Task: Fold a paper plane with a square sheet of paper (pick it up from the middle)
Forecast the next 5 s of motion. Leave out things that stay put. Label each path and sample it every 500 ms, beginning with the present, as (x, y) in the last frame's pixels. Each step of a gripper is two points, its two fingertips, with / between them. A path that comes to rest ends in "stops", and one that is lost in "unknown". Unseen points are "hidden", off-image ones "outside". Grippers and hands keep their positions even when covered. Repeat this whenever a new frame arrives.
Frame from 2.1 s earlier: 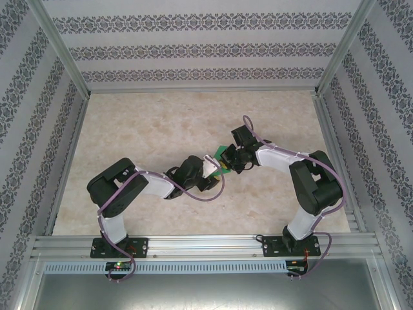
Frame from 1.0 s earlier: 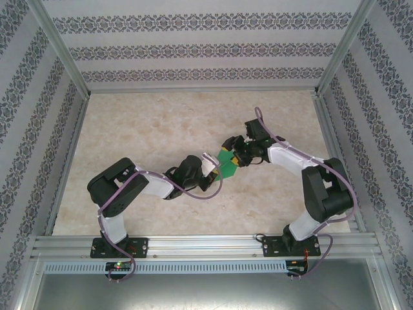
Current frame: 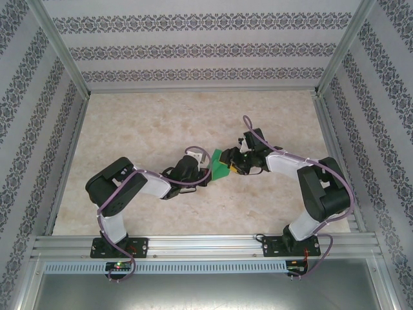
robot's left gripper: (211, 173)/(211, 173) (213, 170)/(214, 170) (211, 172)/(211, 172) (210, 172)/(210, 172) (208, 173)/(213, 170) (202, 166)/(207, 164) (210, 168)/(211, 167) (209, 172)/(210, 172) (207, 173)/(208, 173) (209, 170)/(212, 169) (211, 176)/(213, 175)

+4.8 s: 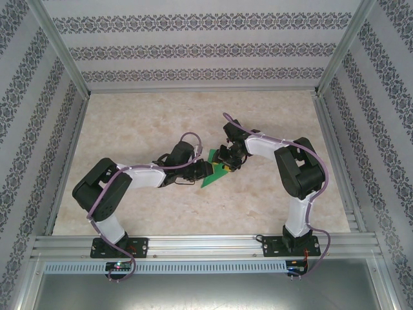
robot's left gripper: (211, 173)/(214, 172) (209, 177)/(212, 176) (208, 178)/(210, 177) (207, 178)/(210, 177) (207, 178)/(209, 177) (206, 178)/(208, 178) stops
robot's right gripper: (216, 165)/(225, 170) (216, 166)/(225, 170) (216, 166)/(225, 170) (217, 166)/(225, 170) (216, 166)/(224, 171) (216, 166)/(224, 171) (216, 166)/(224, 170) (217, 162)/(225, 166) (213, 166)/(213, 166) (210, 169)/(210, 169) (217, 165)/(217, 165)

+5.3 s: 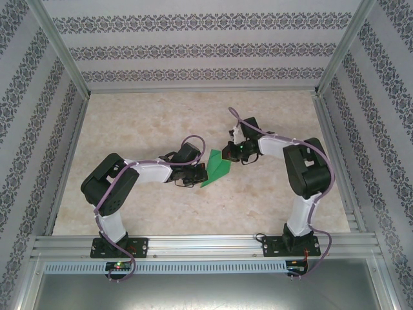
robot's right gripper: (222, 158)/(222, 158) (208, 173)/(208, 173) (208, 174)/(208, 174) (220, 157)/(220, 157) (207, 171)/(207, 171) (228, 150)/(228, 150) (215, 151)/(215, 151) (220, 159)/(220, 159) (226, 149)/(226, 149) (211, 166)/(211, 166) (211, 167)/(211, 167)

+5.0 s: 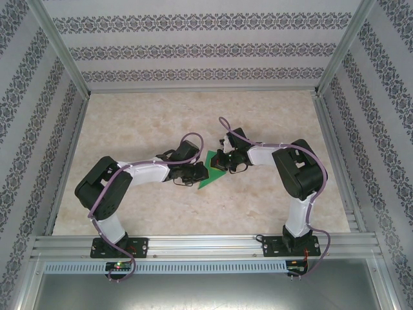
robot's left gripper: (205, 178)/(207, 177) (207, 180)/(209, 179) (204, 183)/(207, 182) (199, 190)/(200, 190) (206, 176)/(207, 176) (205, 180)/(206, 180) (199, 190)/(199, 190) (203, 175)/(204, 175) stops
robot's right gripper: (211, 167)/(211, 167) (211, 167)/(211, 167) (210, 167)/(210, 167) (210, 167)/(210, 167) (210, 167)/(210, 167) (210, 167)/(210, 167) (210, 167)/(210, 167) (210, 167)/(210, 167) (211, 162)/(213, 163) (220, 156)/(226, 160) (215, 158)/(219, 161)

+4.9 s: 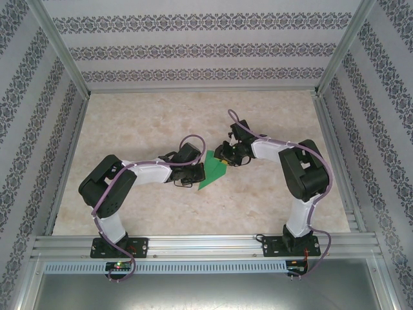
green folded paper: (213, 168) (213, 168) (213, 168) (212, 160) (210, 147) (207, 141) (203, 139) (200, 137) hidden hidden (179, 165)
robot's left gripper: (203, 178)/(203, 178) (203, 178)/(203, 178) (203, 178)/(204, 178) (201, 179)/(204, 178) (179, 168)/(196, 163) (187, 163)/(201, 152) (191, 148)/(198, 138) (193, 145)/(195, 141) (179, 145)/(180, 144) (157, 154)/(160, 154) (177, 163)/(195, 164)
robot's right gripper: (216, 157)/(220, 160) (217, 158)/(222, 161) (215, 157)/(220, 160) (209, 165)/(213, 167) (210, 155)/(210, 155) (201, 130)/(201, 131) (197, 132)/(197, 132) (197, 134)/(197, 135) (211, 131)/(219, 139) (222, 137)/(235, 144) (227, 141)/(240, 149)

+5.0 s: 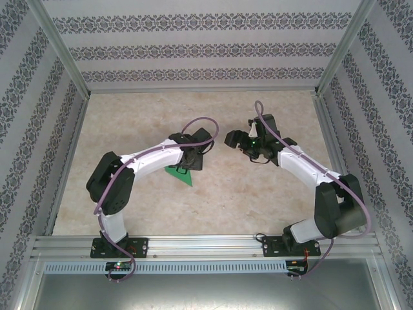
green folded paper: (179, 165) (179, 165) (178, 165) (186, 166) (192, 168) (193, 168) (193, 167) stops
robot's left gripper: (176, 162)/(194, 164) (153, 164)/(174, 155) (143, 172)/(162, 161) (148, 171)/(166, 159) (159, 173)/(175, 160) (170, 174)/(185, 162) (176, 176)/(186, 166) (181, 177)/(189, 169) (183, 177)/(189, 170) (187, 172)/(192, 168) (190, 168)/(192, 165)
robot's right gripper: (227, 141)/(240, 149) (197, 158)/(206, 159) (178, 170)/(184, 170) (191, 174)/(197, 173) (193, 163)/(203, 162) (191, 170)/(199, 170) (199, 171)/(202, 171) (201, 169)/(204, 170) stops

